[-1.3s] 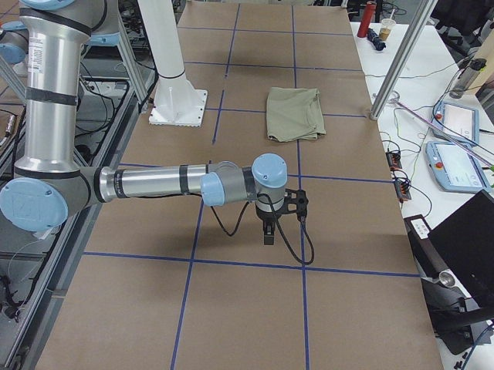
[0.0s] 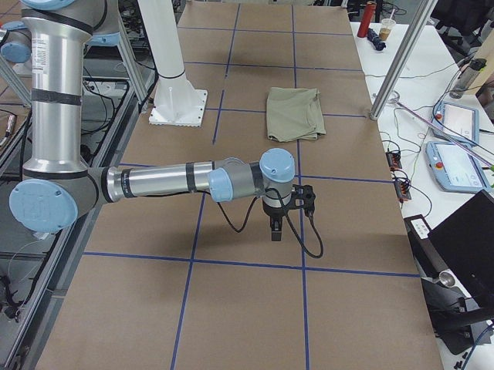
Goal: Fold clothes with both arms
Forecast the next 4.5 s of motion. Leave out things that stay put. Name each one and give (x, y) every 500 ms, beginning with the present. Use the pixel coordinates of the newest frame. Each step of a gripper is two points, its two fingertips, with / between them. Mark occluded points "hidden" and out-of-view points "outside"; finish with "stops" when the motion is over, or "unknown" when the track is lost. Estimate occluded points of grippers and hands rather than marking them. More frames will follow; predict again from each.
robot's right gripper: (275, 212)/(276, 237) (275, 213)/(275, 238) (274, 215)/(274, 240) (275, 216)/(275, 241) (275, 217)/(275, 242) (271, 220)/(273, 245) (268, 220)/(270, 245) stops

